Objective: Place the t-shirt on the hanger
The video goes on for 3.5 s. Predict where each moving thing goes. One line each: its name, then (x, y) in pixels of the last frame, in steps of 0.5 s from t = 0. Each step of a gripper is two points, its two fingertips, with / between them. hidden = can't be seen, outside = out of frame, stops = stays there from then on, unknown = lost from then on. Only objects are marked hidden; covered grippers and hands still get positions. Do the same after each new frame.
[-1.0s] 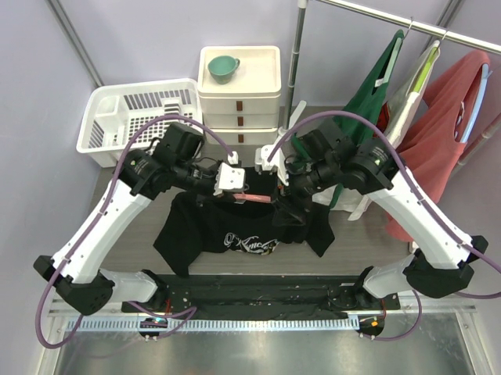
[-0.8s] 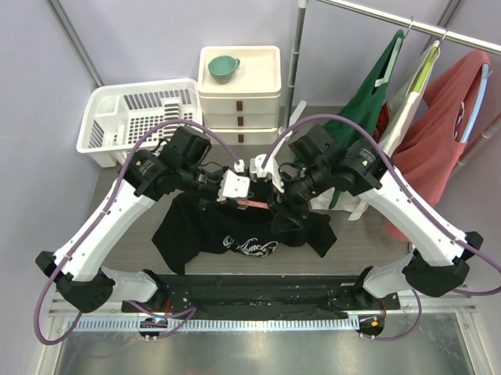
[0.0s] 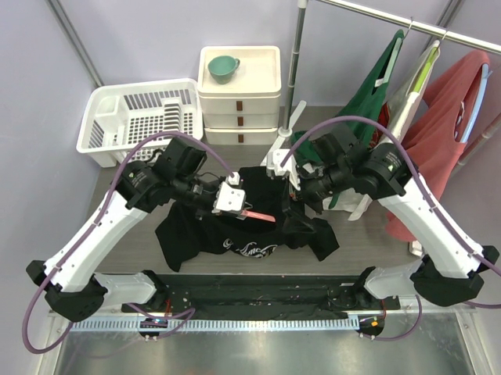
black printed t-shirt: (244, 222) (245, 222) (263, 215) (297, 189) (308, 159) (311, 134) stops
pink hanger: (243, 213) (246, 212) (279, 191) (333, 138) (346, 83) (351, 37) (352, 39) (352, 42)
robot's left gripper: (239, 213)/(238, 215) (240, 211)/(240, 213) (234, 174)/(240, 210) (205, 158)/(224, 191) (210, 160)/(228, 192) (212, 167)/(230, 198) (210, 171)/(229, 200) (194, 162)/(219, 178)
robot's right gripper: (283, 230)/(283, 199) (277, 229)/(277, 228) (303, 229)/(304, 228) (330, 170)/(331, 170) (333, 79)/(335, 80) (328, 56)/(329, 58) (325, 61)/(334, 72) (347, 75)/(374, 81)

